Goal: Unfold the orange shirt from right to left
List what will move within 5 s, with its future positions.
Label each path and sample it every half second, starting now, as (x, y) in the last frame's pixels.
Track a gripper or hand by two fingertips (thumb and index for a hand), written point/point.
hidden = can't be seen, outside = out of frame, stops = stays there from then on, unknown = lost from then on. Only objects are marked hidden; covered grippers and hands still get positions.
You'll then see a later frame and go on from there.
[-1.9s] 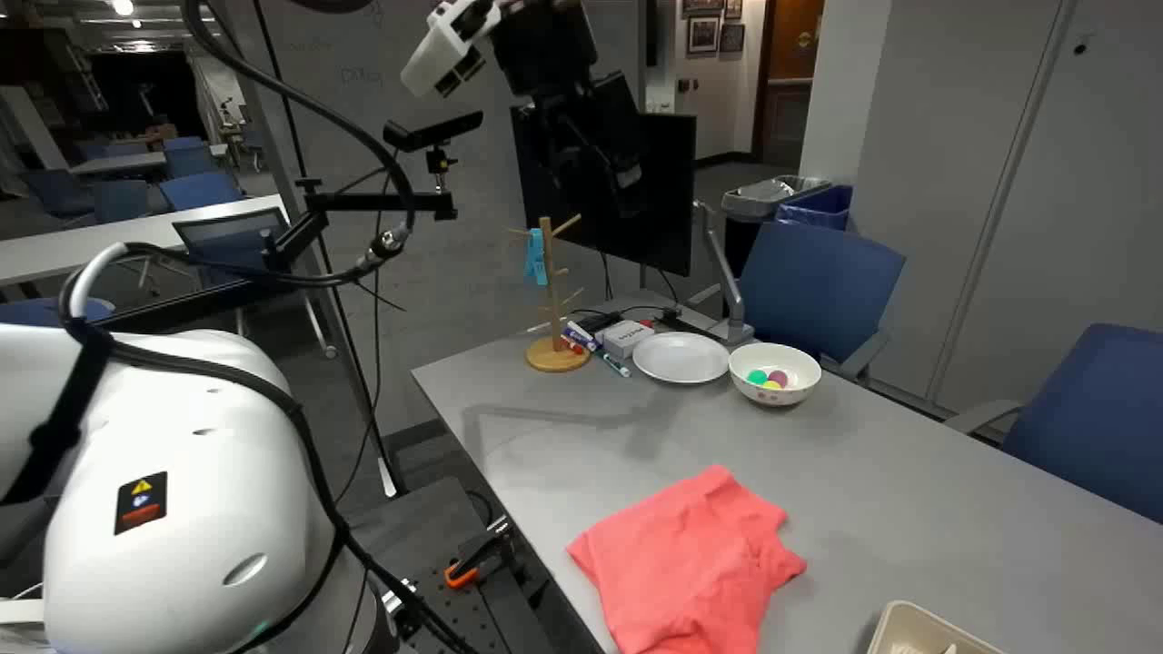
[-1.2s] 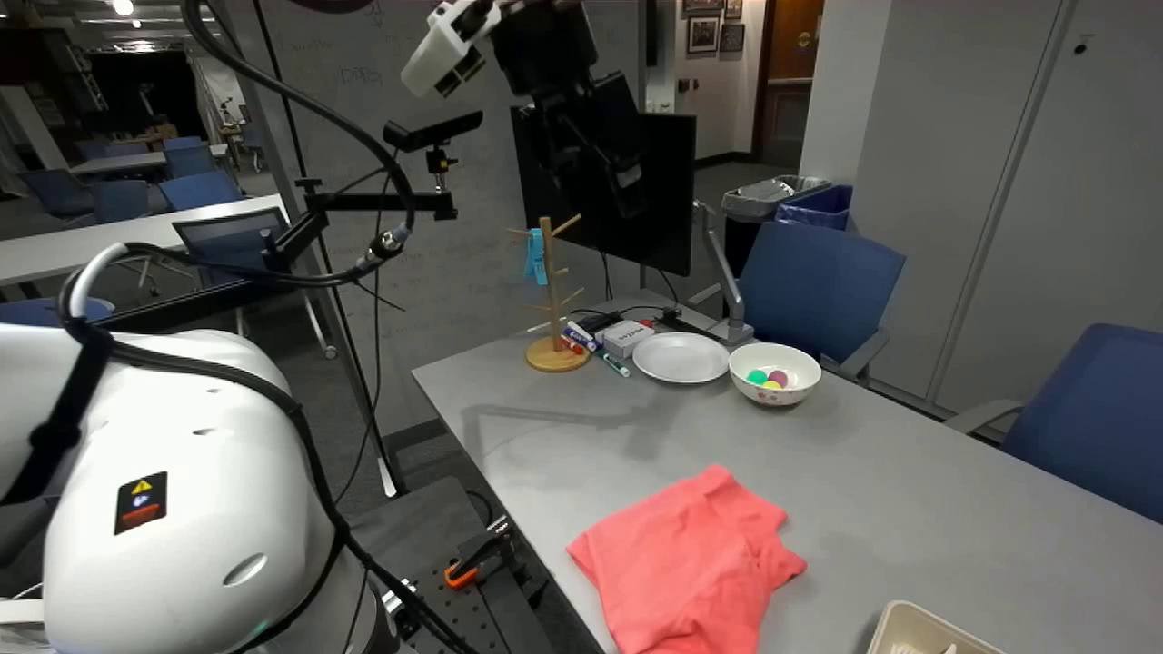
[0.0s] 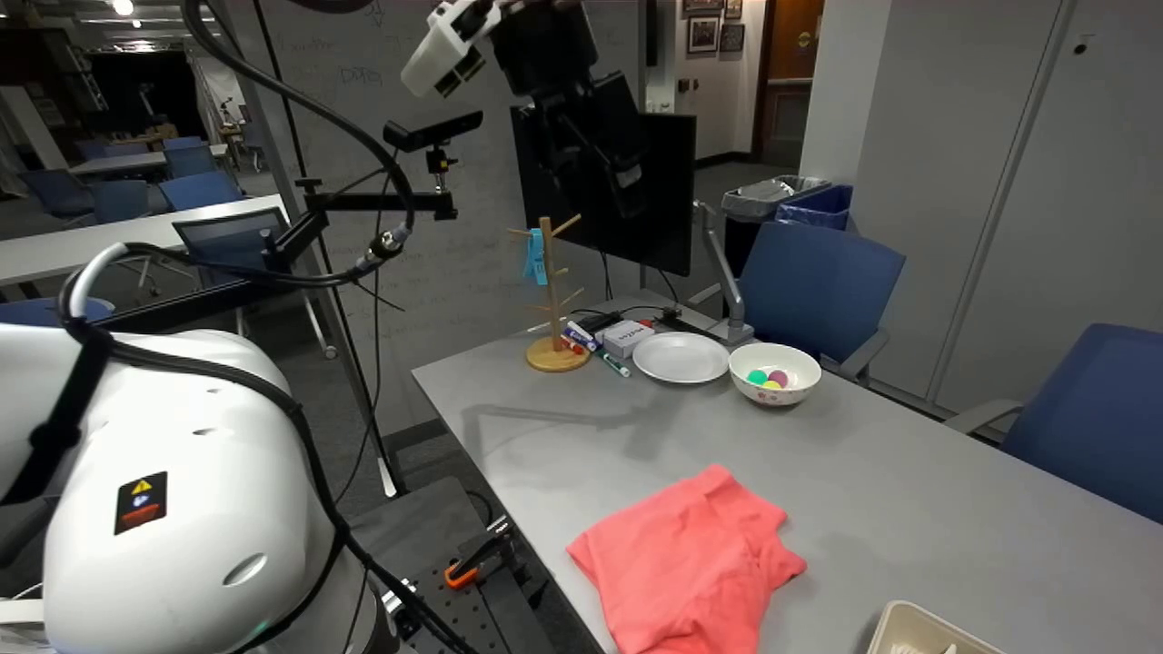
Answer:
gripper: (637, 209)/(587, 208) (635, 214)/(585, 210) (619, 230)/(572, 223) (619, 231)/(572, 224) (622, 229)/(576, 224) (649, 223)/(606, 218) (658, 252)/(615, 242) (668, 375)/(630, 344) (668, 416)/(633, 380) (691, 429)/(653, 393) (723, 490)/(677, 452)

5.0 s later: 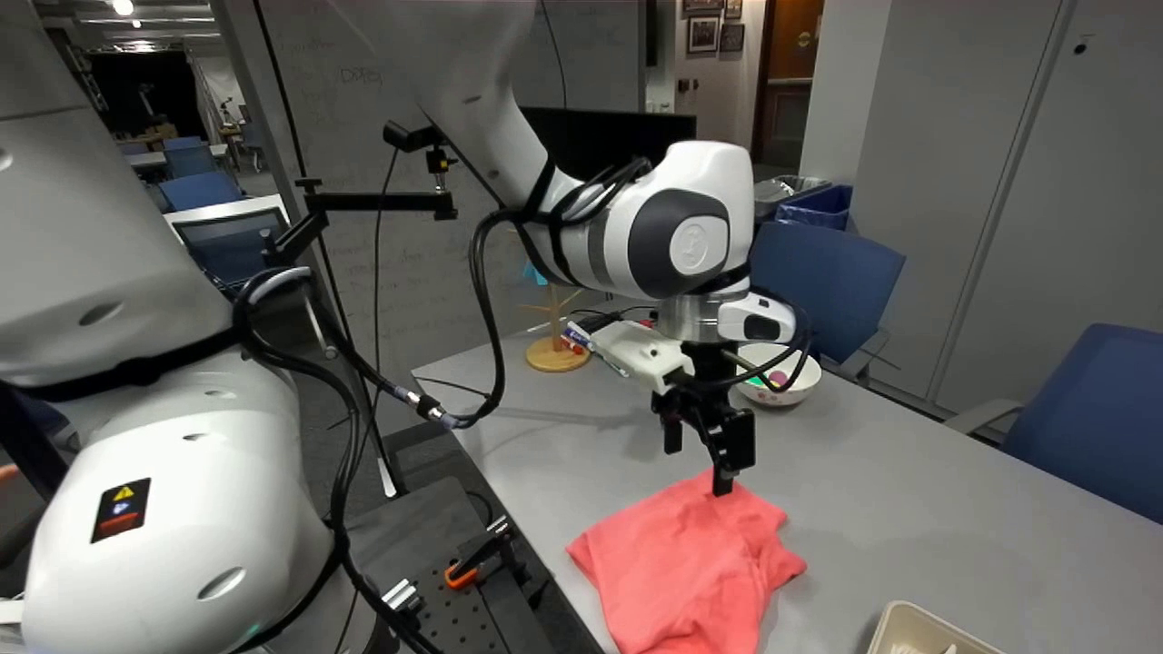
orange shirt: (687, 567) (687, 567) (687, 567) (687, 567) (687, 567) (687, 567) (687, 567) (687, 565) (687, 558) (687, 551) (684, 543)
operator's hand: outside outside (62, 441)/(73, 461) outside (73, 445)/(78, 463) (61, 455)/(70, 477) (41, 471)/(55, 501) (25, 483)/(44, 520) outside outside outside
gripper: (723, 490)/(677, 452) (726, 508)/(679, 469) (731, 541)/(682, 504) (738, 579)/(683, 539) (741, 577)/(686, 538) (766, 563)/(705, 529) (764, 582)/(702, 551) (757, 592)/(721, 573) (745, 572)/(743, 571) (727, 482)/(725, 481) (676, 405)/(675, 405)

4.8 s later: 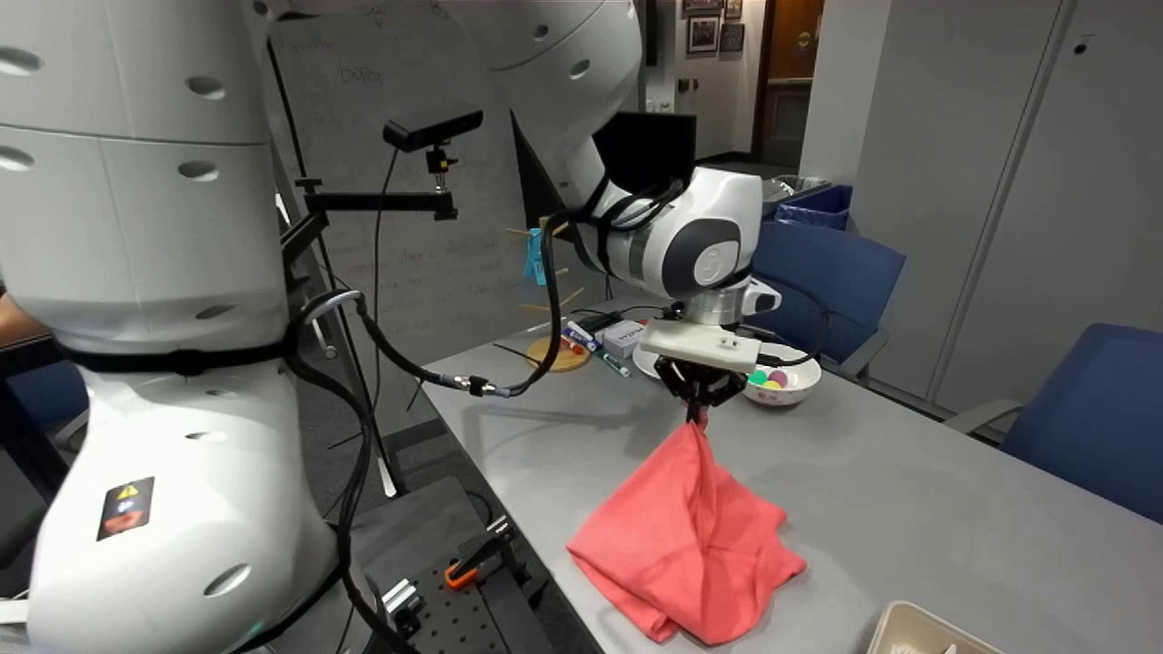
operator's hand: outside outside (58, 268)/(83, 280) (29, 300)/(52, 307) (15, 344)/(39, 349) (37, 397)/(77, 403) (54, 410)/(85, 432) (67, 412)/(80, 452) (52, 400)/(80, 438) (30, 362)/(74, 384) (6, 301)/(24, 326)
gripper: (698, 423)/(696, 423) (652, 395)/(650, 394) (631, 386)/(623, 384) (644, 383)/(608, 375) (671, 415)/(619, 403) (700, 477)/(641, 462) (710, 515)/(650, 499) (714, 519)/(656, 505) (706, 526)/(663, 515) (687, 519)/(677, 517) (676, 477)/(674, 477)

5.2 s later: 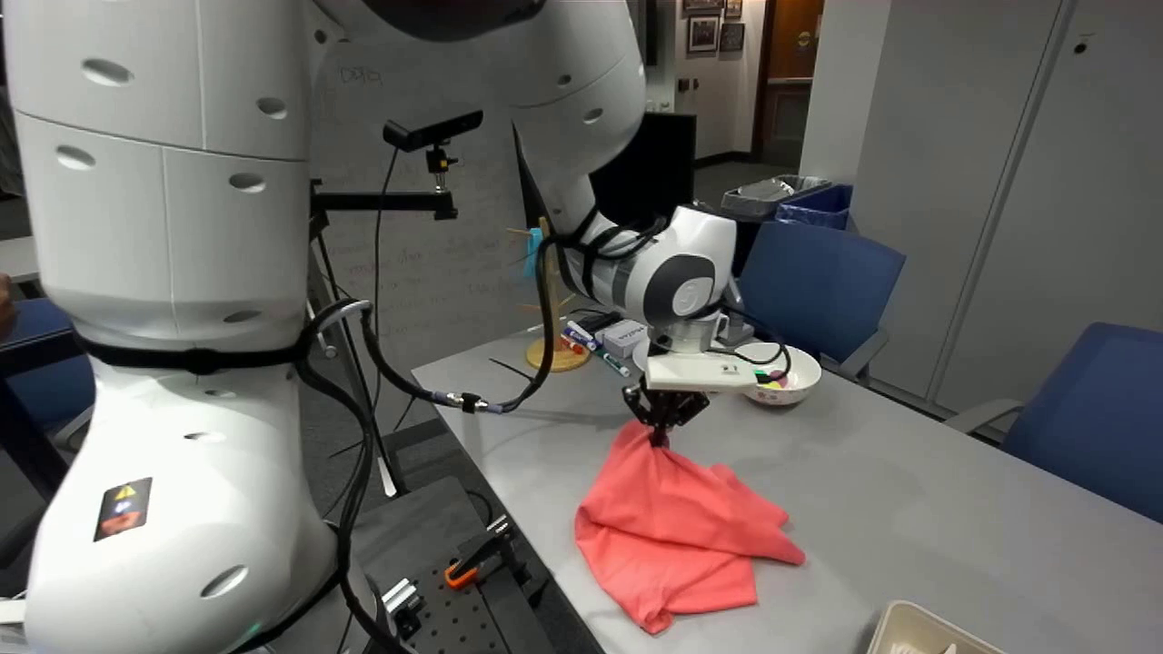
orange shirt: (674, 527) (655, 509) (622, 502) (609, 500) (609, 500) (609, 500) (609, 500) (613, 501) (626, 506) (659, 525) (702, 547)
operator's hand: (0, 283)/(11, 311) outside outside outside (22, 314)/(51, 363) (49, 353)/(74, 379) (65, 388)/(88, 402) (65, 407)/(89, 423) outside outside outside
gripper: (658, 444)/(656, 444) (576, 403)/(575, 403) (518, 410)/(516, 410) (519, 419)/(494, 423) (573, 420)/(528, 422) (613, 435)/(564, 434) (631, 461)/(580, 459) (640, 484)/(590, 477) (650, 498)/(601, 487) (688, 523)/(636, 507) (732, 554)/(675, 537)

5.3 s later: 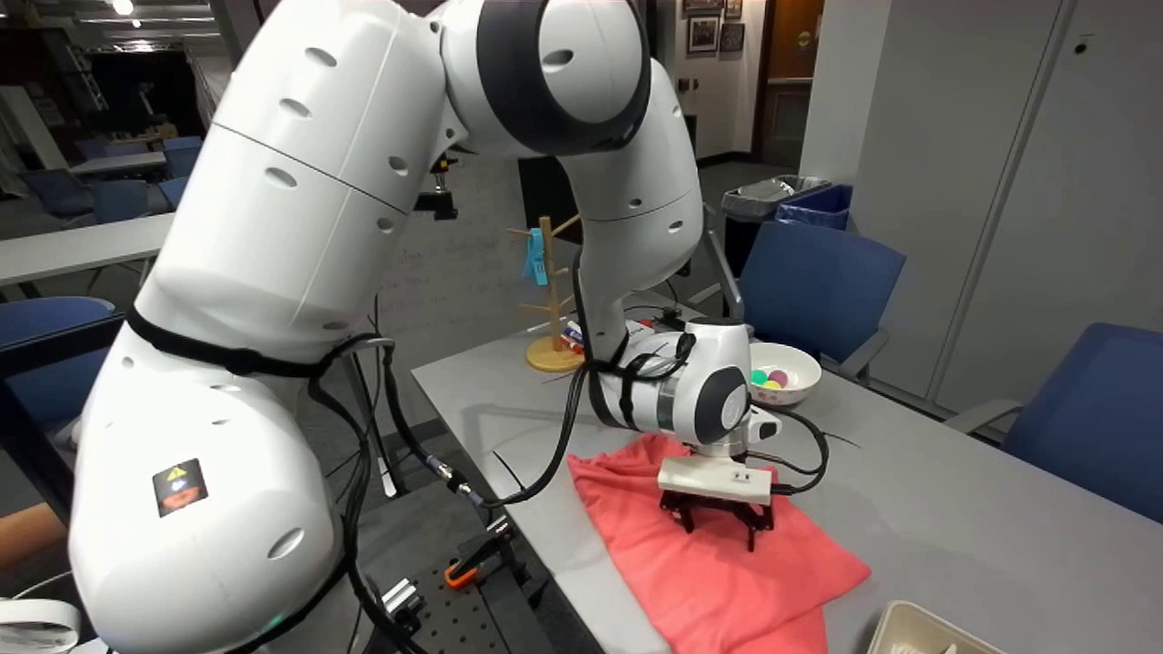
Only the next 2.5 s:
orange shirt: (720, 552) (733, 542) (745, 533) stops
gripper: (749, 546)/(690, 535) (768, 532)/(710, 528) (785, 516)/(727, 515) (794, 497)/(734, 496) (793, 462)/(728, 454) (761, 414)/(701, 397)

